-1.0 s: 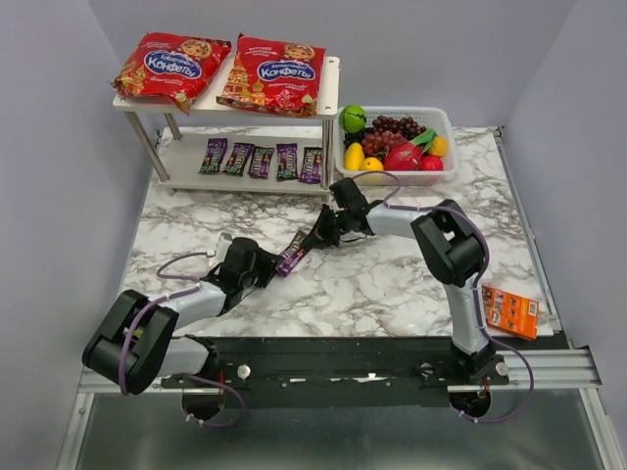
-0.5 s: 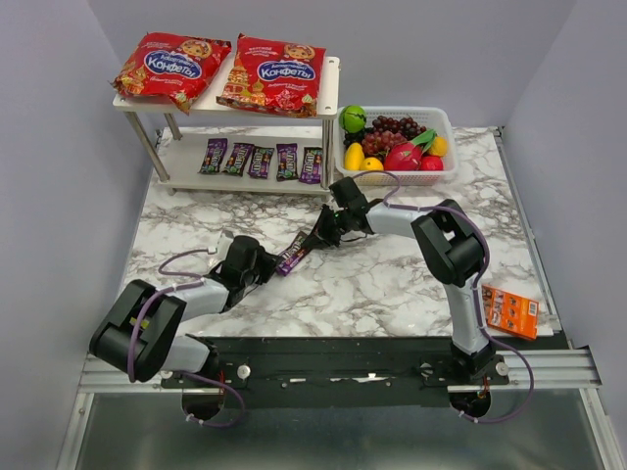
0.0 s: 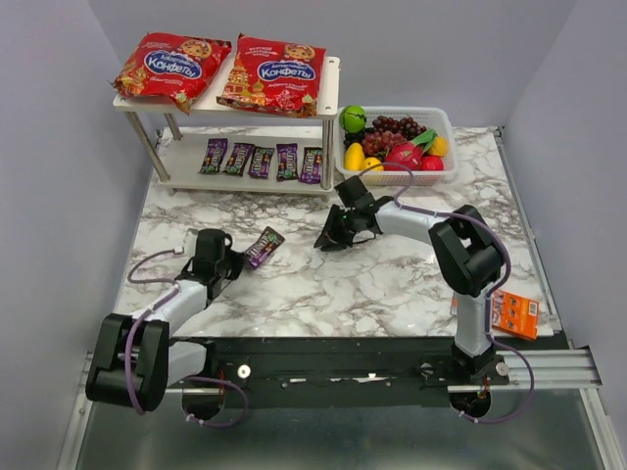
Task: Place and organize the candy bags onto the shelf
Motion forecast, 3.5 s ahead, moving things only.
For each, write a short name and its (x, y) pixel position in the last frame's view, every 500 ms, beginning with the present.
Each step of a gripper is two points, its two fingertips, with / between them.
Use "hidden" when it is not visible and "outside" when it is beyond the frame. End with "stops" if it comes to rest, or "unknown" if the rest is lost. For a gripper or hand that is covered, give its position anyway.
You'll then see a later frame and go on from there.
purple M&M's candy bag: (264, 248) (211, 198) (194, 168) (187, 155) (193, 152) stops
robot's left gripper: (249, 256)/(249, 256) (195, 206)/(195, 206) (177, 180)/(177, 180) (174, 163)/(174, 163) (184, 163)/(184, 163) (186, 167)/(185, 164) (185, 178)/(178, 157) (177, 206)/(181, 176)
robot's right gripper: (315, 245)/(321, 248) (336, 239)/(344, 242) (362, 246)/(369, 250) (375, 248)/(381, 252) (377, 248)/(384, 252) (379, 248)/(385, 252) (382, 250)/(388, 255) (382, 243)/(407, 256)

